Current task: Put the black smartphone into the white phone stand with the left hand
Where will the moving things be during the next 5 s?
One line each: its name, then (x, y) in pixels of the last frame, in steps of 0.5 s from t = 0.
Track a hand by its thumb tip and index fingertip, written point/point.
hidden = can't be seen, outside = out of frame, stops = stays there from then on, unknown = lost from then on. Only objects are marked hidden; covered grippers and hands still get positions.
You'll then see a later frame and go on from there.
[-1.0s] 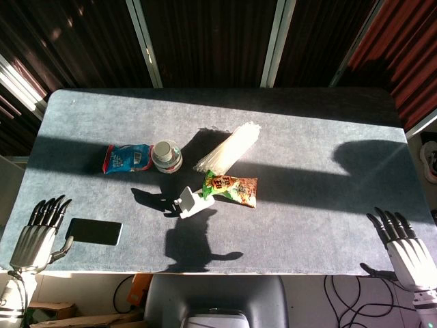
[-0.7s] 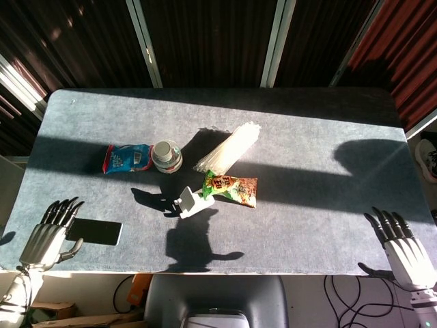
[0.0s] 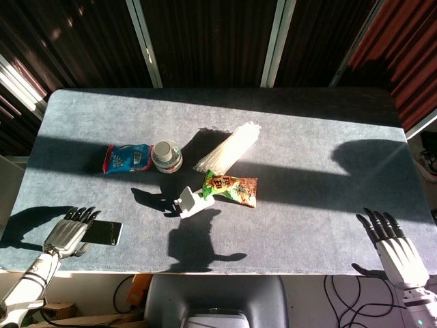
black smartphone: (94, 232) (94, 232) (94, 232) (94, 232) (95, 232) (98, 232) (101, 229) (105, 220) (118, 202) (150, 197) (170, 193)
left robot hand: (89, 243)/(100, 211) (89, 249)/(102, 217) (92, 248)/(106, 216) (94, 246)/(107, 219) (97, 246)/(108, 219) (100, 246)/(109, 218) (104, 241)/(110, 214) (108, 233)/(108, 206) (122, 215)/(118, 188) (155, 208)/(149, 182) (175, 204)/(169, 178)

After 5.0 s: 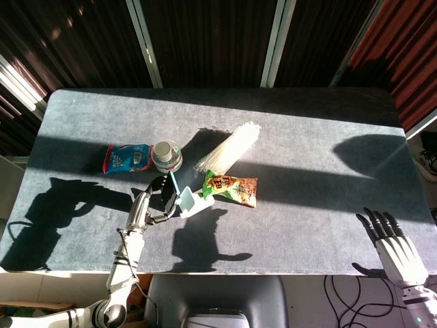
black smartphone: (170, 193) (185, 192) (190, 192) stops
left robot hand: (175, 204)/(169, 178) (190, 206)/(184, 178) (195, 205)/(188, 179) (195, 204)/(188, 179) (195, 204)/(188, 180) (195, 205)/(189, 180) (196, 206)/(189, 180) (196, 206)/(187, 177) (196, 208)/(187, 174) (170, 213)/(163, 175) (83, 212)/(75, 174)

